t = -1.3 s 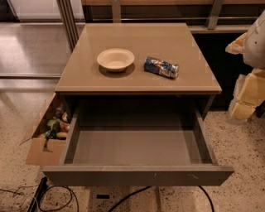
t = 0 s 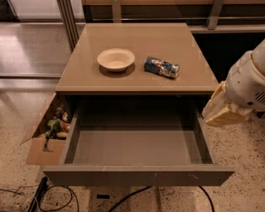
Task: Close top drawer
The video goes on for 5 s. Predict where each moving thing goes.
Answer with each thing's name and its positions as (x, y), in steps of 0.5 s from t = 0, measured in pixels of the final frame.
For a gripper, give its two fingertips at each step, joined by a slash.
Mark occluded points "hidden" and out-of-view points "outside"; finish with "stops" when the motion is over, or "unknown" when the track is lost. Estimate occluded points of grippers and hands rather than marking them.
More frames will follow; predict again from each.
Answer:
gray top drawer: (137, 144) (137, 144) (137, 144) (137, 144) (137, 144) (137, 144) (137, 144) (137, 144) (137, 144) (137, 142) (137, 132)
robot gripper with yellow fingers: (203, 113)/(205, 122) (197, 135)/(199, 143) (194, 151)/(195, 157) (193, 163)/(194, 169) (188, 192)/(190, 198) (173, 199)/(175, 208) (151, 189)/(152, 195) (150, 189)/(151, 194) (150, 188)/(151, 194) (152, 177)/(154, 207) (158, 157)/(154, 210)

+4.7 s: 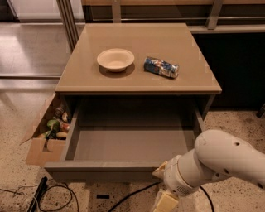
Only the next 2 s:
gray top drawer: (137, 141) (137, 131) (137, 125) (137, 119) (137, 117)
robot gripper with yellow fingers: (153, 174)/(155, 210) (155, 153)/(152, 199) (147, 144)/(145, 161) (151, 137)/(150, 141) (149, 138)/(149, 142)

